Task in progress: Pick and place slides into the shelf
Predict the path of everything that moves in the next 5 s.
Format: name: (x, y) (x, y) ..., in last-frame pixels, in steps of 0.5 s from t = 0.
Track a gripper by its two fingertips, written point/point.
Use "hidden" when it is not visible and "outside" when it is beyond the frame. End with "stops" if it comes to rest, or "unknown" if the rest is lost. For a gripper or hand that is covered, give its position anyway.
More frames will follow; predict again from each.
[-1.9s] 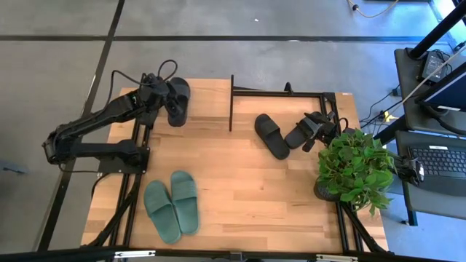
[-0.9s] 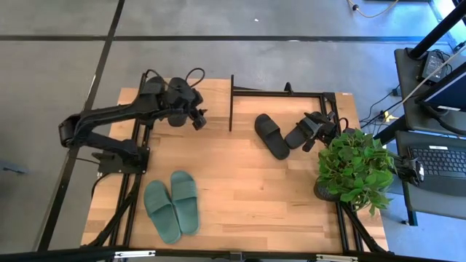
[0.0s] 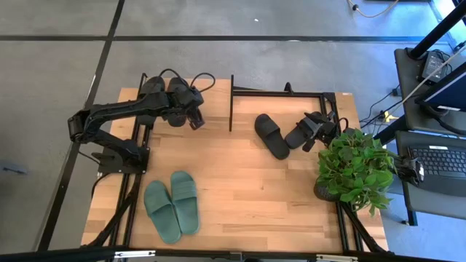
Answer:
left gripper: (190, 111)/(194, 108) (186, 110)/(189, 108) (183, 109)/(186, 107) (180, 108)/(183, 106) (183, 108)/(188, 106) (180, 120)/(190, 121) (175, 125)/(190, 128) (171, 121)/(189, 124) (172, 117)/(191, 120) stops

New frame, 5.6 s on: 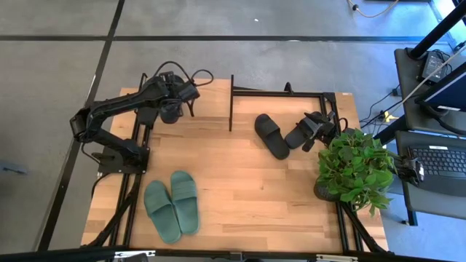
left gripper: (175, 114)/(193, 116) (175, 116)/(193, 119) (175, 117)/(191, 120) (175, 118)/(191, 121) (175, 118)/(191, 121) (174, 119)/(191, 122) (171, 124)/(186, 127) (165, 143)/(181, 144) (152, 175)/(166, 170) (153, 196)/(167, 188) (155, 204)/(169, 197)

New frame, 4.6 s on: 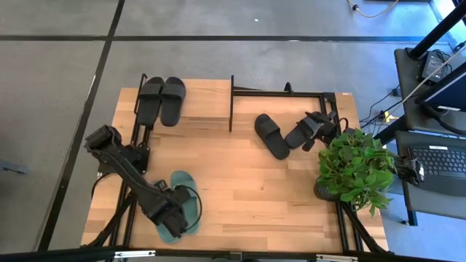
green slide sandal: (162, 212) (162, 212) (162, 212) (162, 211) (162, 210) (162, 209) (175, 191) (191, 155) (190, 151) (189, 146) (188, 142)
green slide sandal: (185, 202) (185, 202) (185, 202) (185, 202) (185, 202) (185, 202) (199, 196) (205, 194) stops
left gripper: (154, 199)/(168, 191) (155, 205)/(170, 199) (157, 206)/(167, 202) (159, 205)/(164, 202) (159, 203)/(163, 202) (159, 203)/(163, 202) (173, 186)/(176, 185) (189, 149)/(192, 149) (188, 145)/(191, 145) (187, 141)/(190, 141) (186, 137)/(189, 137)

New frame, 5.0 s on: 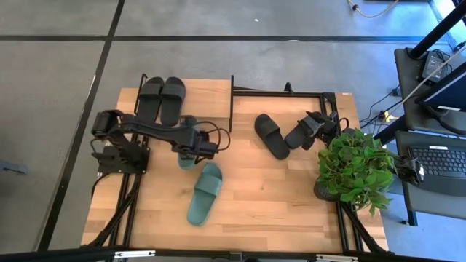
green slide sandal: (188, 142) (187, 141) (186, 139) (186, 138) (185, 138) (185, 137) (185, 134) (184, 127) (183, 120) stops
left gripper: (186, 137)/(189, 137) (185, 136)/(189, 136) (184, 135)/(189, 135) (183, 136)/(188, 137) (183, 146)/(188, 146) (183, 155)/(187, 155) (183, 157)/(186, 158) (182, 150)/(186, 151) (182, 143)/(186, 143) (188, 154)/(193, 155) (196, 173)/(201, 175)

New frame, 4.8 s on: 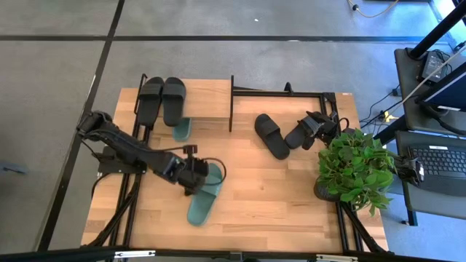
green slide sandal: (205, 194) (205, 194) (205, 194) (205, 193) (206, 190) (206, 189) (206, 181) (205, 161) (203, 147) (203, 145) (203, 142)
left gripper: (194, 169)/(199, 170) (198, 179)/(204, 181) (202, 190)/(209, 192) (204, 188)/(210, 190) (205, 184)/(208, 185) (205, 184)/(208, 184) (205, 175)/(209, 176) (204, 155)/(207, 156) (201, 142)/(205, 142) (201, 139)/(205, 139) (201, 137)/(205, 137)

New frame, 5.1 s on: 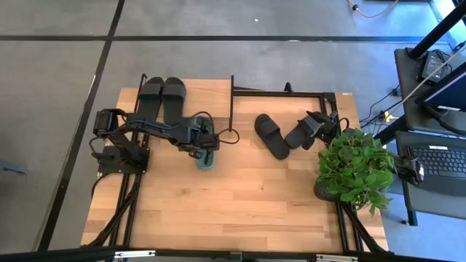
green slide sandal: (203, 141) (203, 139) (203, 139) (203, 139) (203, 139) (203, 138) (203, 131) (203, 123) (203, 115) (203, 109) (203, 109)
left gripper: (201, 136)/(205, 136) (200, 135)/(204, 135) (200, 135)/(206, 135) (196, 139)/(202, 139) (193, 146)/(198, 146) (198, 161)/(202, 161) (199, 157)/(203, 157) (199, 148)/(202, 148) (199, 140)/(202, 140) (198, 133)/(202, 133) (199, 139)/(202, 139)

